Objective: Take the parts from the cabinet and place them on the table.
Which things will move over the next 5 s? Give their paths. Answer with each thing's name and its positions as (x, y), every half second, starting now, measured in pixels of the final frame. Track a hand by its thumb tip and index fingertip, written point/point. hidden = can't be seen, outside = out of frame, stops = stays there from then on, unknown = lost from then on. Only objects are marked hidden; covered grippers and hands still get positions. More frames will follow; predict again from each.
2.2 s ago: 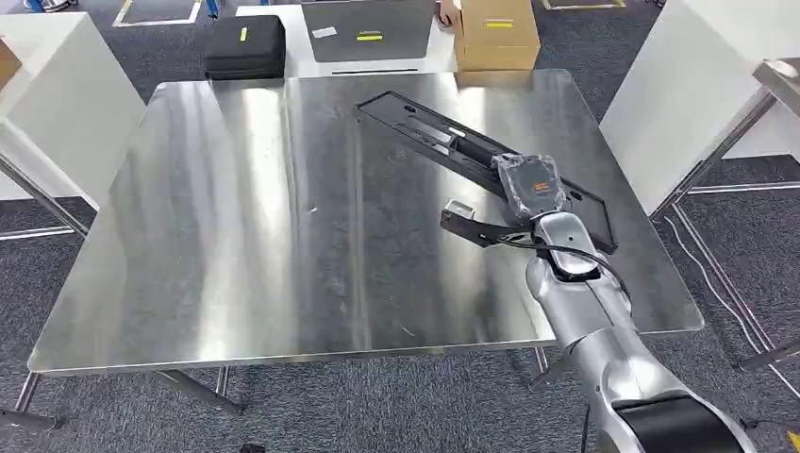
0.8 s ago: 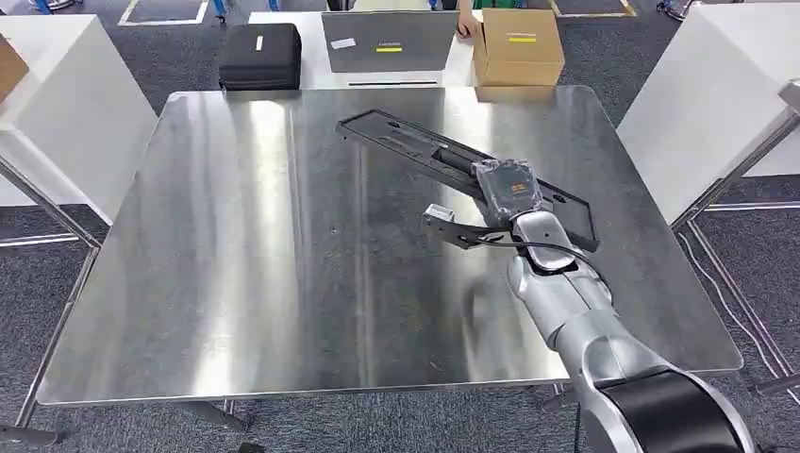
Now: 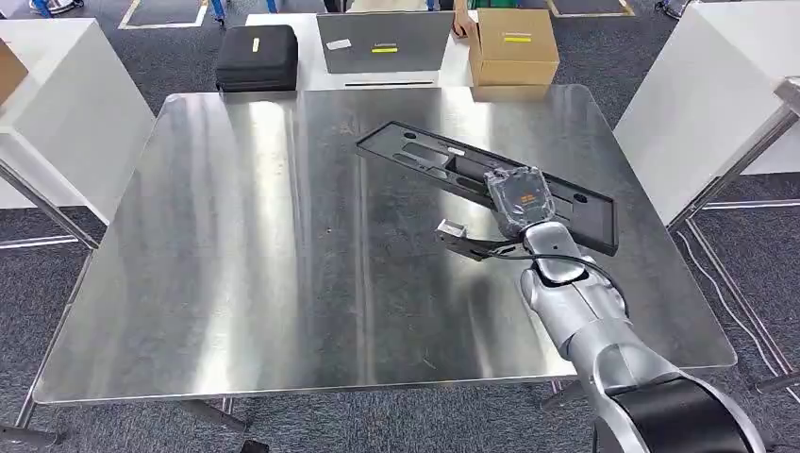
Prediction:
black plastic license plate holder: (488, 185) (484, 204) (487, 197) (489, 190) (494, 187) (499, 185) (513, 190) (511, 196) stops
right robot hand: (496, 199)/(492, 175) (494, 205)/(489, 176) (506, 177)/(510, 124) (518, 149)/(532, 72) outside outside outside outside outside outside outside
human hand on the left: outside (362, 11)/(356, 15) (364, 11)/(358, 15) (366, 11)/(360, 15) (366, 11)/(360, 15) (368, 10)/(362, 14) (383, 8)/(376, 13) (356, 16)/(351, 21) (304, 7)/(300, 16) (219, 6)/(216, 15) (196, 11)/(192, 21)
human hand on the right: (454, 29)/(460, 36) (454, 29)/(460, 36) (455, 27)/(463, 35) (456, 25)/(467, 33) (457, 26)/(467, 33) (459, 27)/(470, 35) (474, 27)/(482, 34) (444, 16)/(454, 21) (419, 18)/(435, 20) outside outside

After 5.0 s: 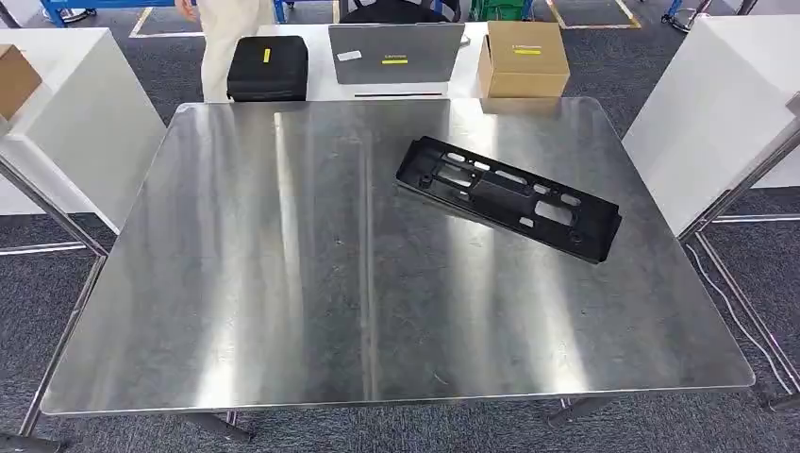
human hand on the left: (196, 11)/(192, 21) (165, 30)/(169, 43) (165, 45)/(171, 54) (181, 80)/(178, 88) (176, 86)/(170, 94) (181, 81)/(175, 88) (186, 76)/(180, 81) (186, 70)/(181, 75) (171, 64)/(166, 70) (165, 62)/(160, 67) (160, 66)/(154, 73)
human hand on the right: outside outside outside (230, 9)/(238, 15) (215, 11)/(225, 15) (237, 19)/(250, 19) (259, 26)/(276, 22) (277, 33)/(297, 25) stops

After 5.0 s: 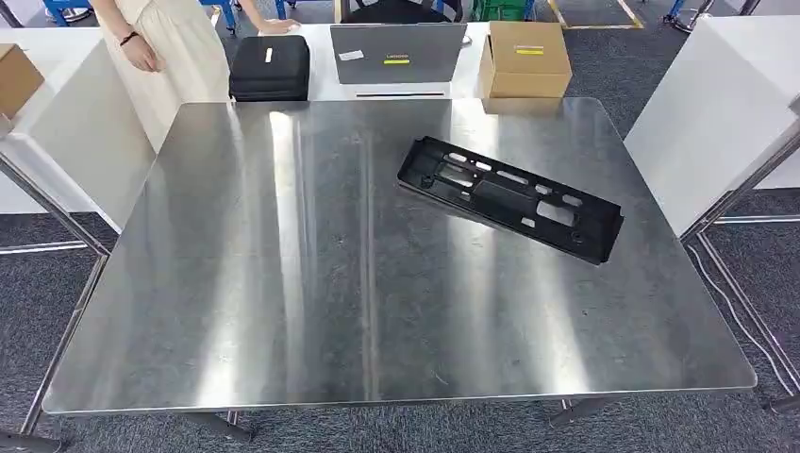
black plastic license plate holder: (510, 199) (510, 199) (510, 199) (510, 199) (501, 195) (489, 189) (477, 184) (472, 178) (469, 171) (468, 165) (471, 161)
human hand on the left: (160, 66)/(154, 73) (159, 66)/(152, 73) (160, 67)/(154, 73) (161, 67)/(155, 74) (157, 70)/(151, 76) (151, 72)/(145, 78) (146, 75)/(140, 81) (148, 69)/(142, 75) (148, 62)/(142, 68) (146, 57)/(140, 63) (153, 56)/(147, 62)
human hand on the right: (278, 33)/(298, 25) (278, 33)/(298, 25) (278, 33)/(298, 25) (278, 33)/(298, 25) (272, 34)/(292, 26) (264, 36)/(285, 27) (256, 37)/(278, 27) (257, 33)/(278, 24) (257, 28)/(277, 19) stops

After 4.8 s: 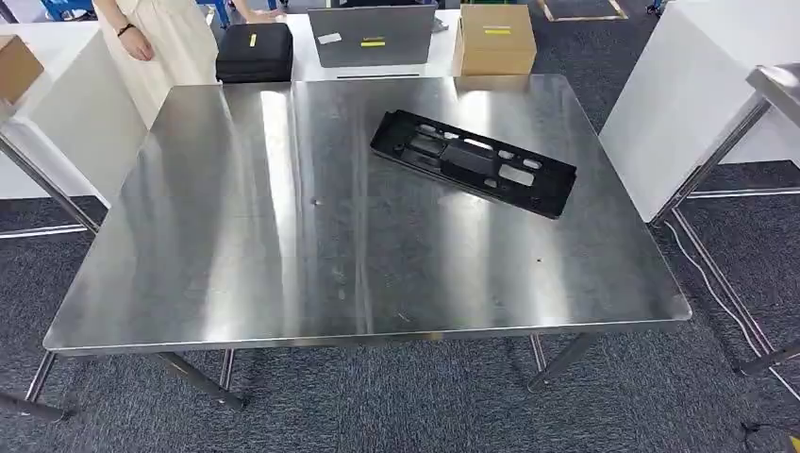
black plastic license plate holder: (472, 163) (470, 159) (475, 155) (439, 148) (452, 147) (480, 150) stops
human hand on the left: (154, 55)/(148, 61) (152, 58)/(146, 64) (159, 56)/(152, 62) (110, 73)/(103, 81) (121, 58)/(115, 65) (171, 29)/(165, 35) (181, 25)/(175, 31) (188, 25)/(182, 31) (191, 30)/(184, 37) (187, 37)/(181, 43) (184, 44)/(177, 50)
human hand on the right: (261, 23)/(281, 14) (259, 23)/(279, 14) (264, 21)/(284, 12) (218, 32)/(238, 23) (224, 23)/(245, 15) (260, 12)/(280, 6) stops

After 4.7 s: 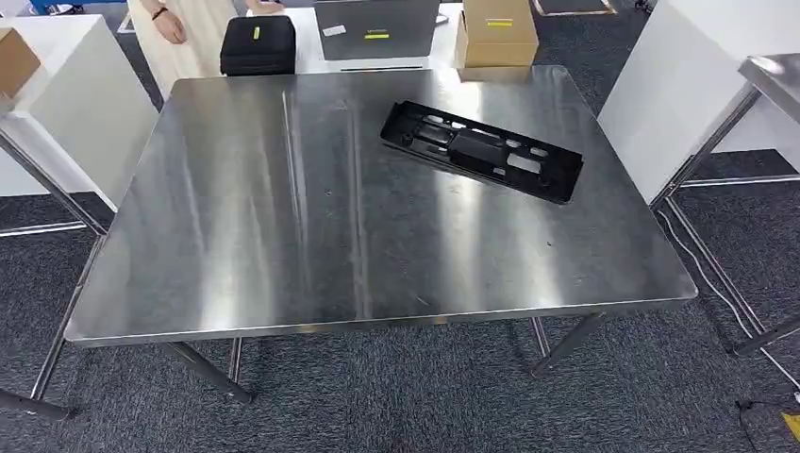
black plastic license plate holder: (481, 151) (474, 149) (482, 140) (479, 127) (471, 111) (470, 97) (461, 88) (416, 71) (315, 34) (237, 16) (195, 13)
human hand on the left: (185, 39)/(179, 45) (183, 47)/(176, 53) (175, 43)/(168, 49) (175, 43)/(168, 49) (163, 33)/(156, 39) (143, 14)/(136, 20) (139, 8)/(132, 14) (165, 11)/(166, 21) (146, 15)/(150, 25) (145, 3)/(147, 11) (130, 1)/(130, 9)
human hand on the right: (264, 15)/(284, 8) (264, 18)/(284, 11) (268, 10)/(288, 4) outside outside (356, 49)/(381, 44) (366, 59)/(392, 51) (339, 53)/(350, 48) (238, 11)/(248, 4) outside outside

